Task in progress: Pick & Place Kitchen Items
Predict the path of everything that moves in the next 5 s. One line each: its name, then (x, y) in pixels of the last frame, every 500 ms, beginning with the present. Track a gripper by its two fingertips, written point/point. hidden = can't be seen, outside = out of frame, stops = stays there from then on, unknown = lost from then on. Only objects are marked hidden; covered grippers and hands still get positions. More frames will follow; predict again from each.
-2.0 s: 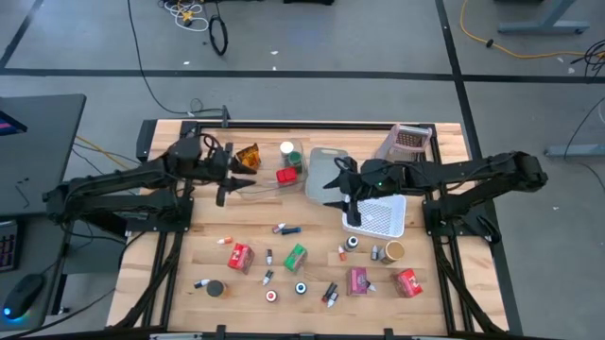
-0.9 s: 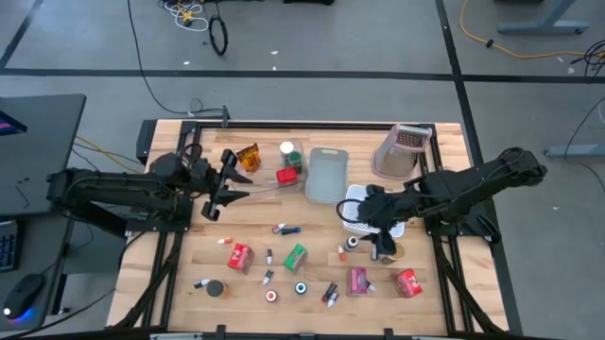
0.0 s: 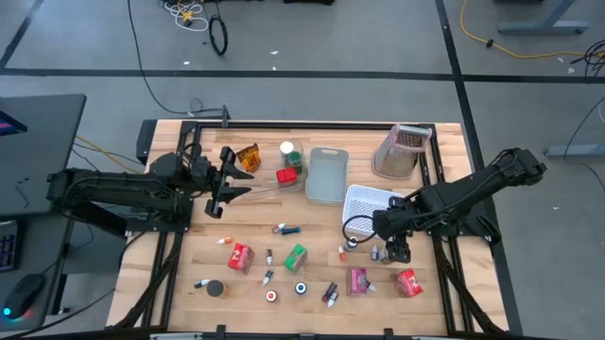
spice jar with tan lid: (391, 252) (391, 252) hidden hidden hidden hidden hidden hidden (355, 243) (329, 210) (318, 190)
small dark bottle with white cap: (374, 253) (374, 253) (374, 253) (374, 253) (374, 253) hidden hidden hidden (355, 255) stops
robot's left gripper: (254, 178)/(251, 189) (254, 178)/(251, 189) (253, 177)/(251, 189) (254, 177)/(251, 189) (253, 177)/(251, 188) (254, 174)/(252, 185) (254, 174)/(252, 185) (254, 174)/(252, 185) (254, 185)/(251, 197) (262, 168)/(262, 184) (299, 164)/(301, 182)
robot's right gripper: (387, 249)/(387, 230) (390, 257)/(387, 238) (391, 263)/(388, 241) (398, 262)/(396, 241) (396, 262)/(395, 244) (384, 262)/(384, 243) (373, 257)/(373, 236) (372, 260)/(371, 242) (365, 252)/(363, 233) (327, 204)/(326, 184) (322, 197)/(320, 179)

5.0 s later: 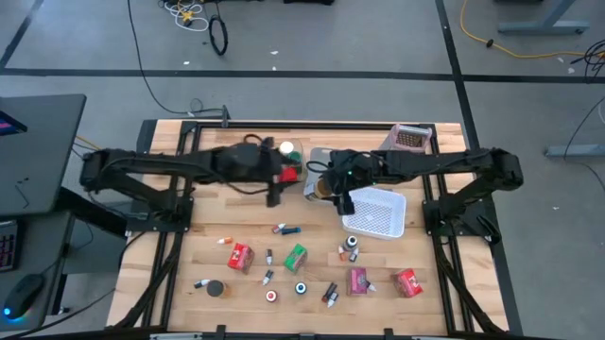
spice jar with tan lid: (318, 190) (319, 189) (318, 188) (315, 188) (313, 187) (313, 187) (306, 180) (270, 158) stops
robot's left gripper: (299, 164)/(301, 182) (312, 181)/(313, 198) (314, 179)/(315, 198) (316, 182)/(316, 202) (319, 182)/(318, 203) (317, 183)/(317, 201) (308, 172)/(311, 191) (272, 150)/(280, 168) (264, 154)/(273, 168) (264, 153)/(275, 164) (266, 154)/(278, 165)
robot's right gripper: (322, 197)/(320, 179) (323, 197)/(320, 179) (319, 200)/(316, 181) (316, 198)/(314, 179) (312, 196)/(309, 177) (315, 197)/(312, 175) (330, 185)/(331, 162) (333, 194)/(334, 171) (325, 196)/(326, 174) stops

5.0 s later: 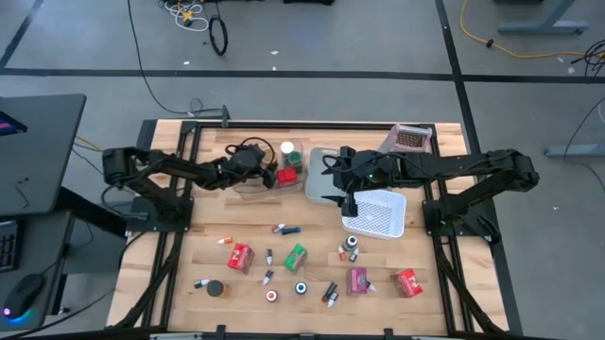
orange spice jar with black lid: (217, 289) (217, 289) (217, 289) (217, 289) (217, 289) (217, 289) (217, 289) (218, 289) (218, 287) (218, 283) (211, 252)
robot's left gripper: (266, 154)/(278, 165) (268, 143)/(281, 158) (273, 168)/(279, 192) (256, 229)/(254, 255) (239, 257)/(234, 280) (216, 277)/(217, 296) (222, 275)/(222, 294) (218, 281)/(216, 301) (224, 276)/(223, 295) (223, 278)/(224, 291) (215, 240)/(219, 253)

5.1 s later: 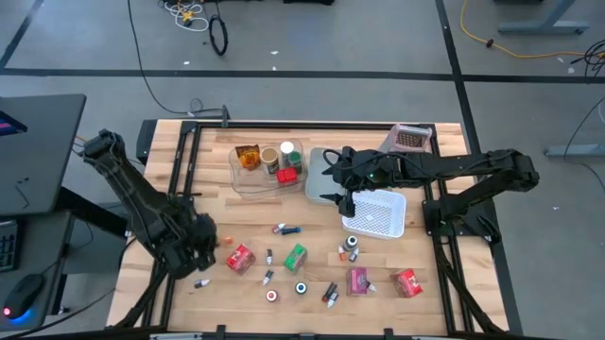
orange spice jar with black lid: (210, 246) (227, 194) (251, 170) stops
robot's left gripper: (214, 230)/(220, 242) (225, 185)/(233, 197) (247, 161)/(256, 171) (248, 168)/(258, 175) (249, 165)/(261, 173) (252, 159)/(265, 169) (250, 147)/(264, 159) (277, 168)/(286, 187) (289, 195)/(292, 216) (289, 190)/(294, 211) (288, 186)/(293, 207)
robot's right gripper: (320, 196)/(322, 174) (318, 202)/(319, 180) (314, 187)/(321, 167) (314, 188)/(321, 168) (315, 189)/(321, 168) (315, 189)/(321, 168) (314, 192)/(320, 172) (317, 219)/(314, 199) (315, 239)/(309, 215) (309, 252)/(301, 231) (299, 264)/(289, 244)

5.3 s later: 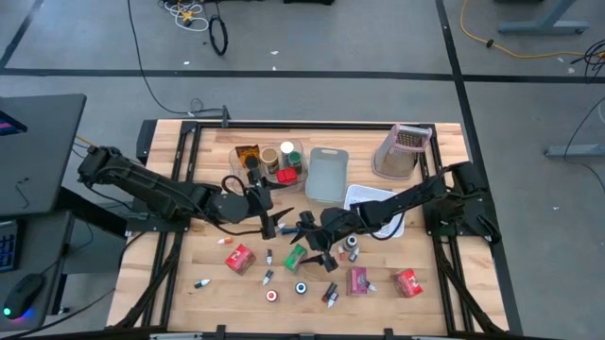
green box: (296, 258) (295, 257) (309, 228) (338, 204) (361, 195) stops
robot's left gripper: (288, 186)/(293, 207) (288, 184)/(294, 205) (287, 185)/(293, 206) (285, 184)/(292, 205) (285, 184)/(291, 204) (285, 183)/(292, 203) (285, 182)/(292, 202) (285, 182)/(292, 202) (285, 180)/(292, 200) (284, 172)/(292, 192) (283, 164)/(292, 182)
robot's right gripper: (300, 263)/(291, 245) (298, 261)/(293, 252) (299, 231)/(299, 223) (349, 202)/(352, 195) (362, 199)/(365, 193) (356, 199)/(360, 191) (352, 198)/(357, 185) (353, 206)/(356, 193) (380, 241)/(384, 230) (414, 275)/(426, 270) (420, 283)/(431, 275)

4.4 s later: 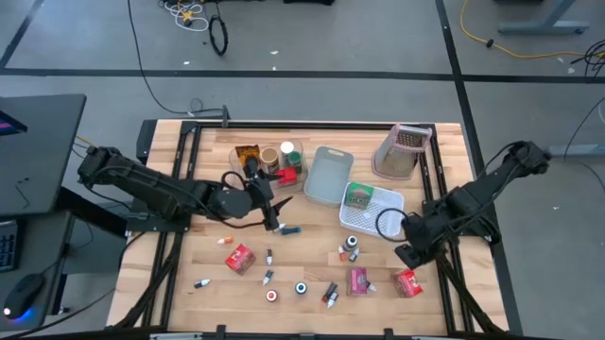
red box: (407, 283) (407, 283) (407, 283) (407, 283) (406, 283) (394, 274) (388, 254) (394, 219) (388, 199) (380, 195) (379, 195)
robot's left gripper: (284, 176)/(292, 196) (283, 164)/(292, 182) (283, 162)/(292, 181) (283, 161)/(292, 180) (283, 161)/(292, 180) (283, 161)/(292, 180) (282, 157)/(292, 175) (281, 153)/(291, 171) (281, 154)/(291, 171) (285, 160)/(294, 178) (284, 160)/(293, 178)
robot's right gripper: (412, 270)/(424, 265) (418, 283)/(429, 274) (408, 291)/(423, 282) (408, 292)/(421, 283) (413, 290)/(415, 288) (401, 275)/(404, 273) (409, 254)/(410, 251) (415, 211)/(417, 208) (406, 204)/(406, 200) (402, 199)/(402, 193) (402, 202)/(403, 191)

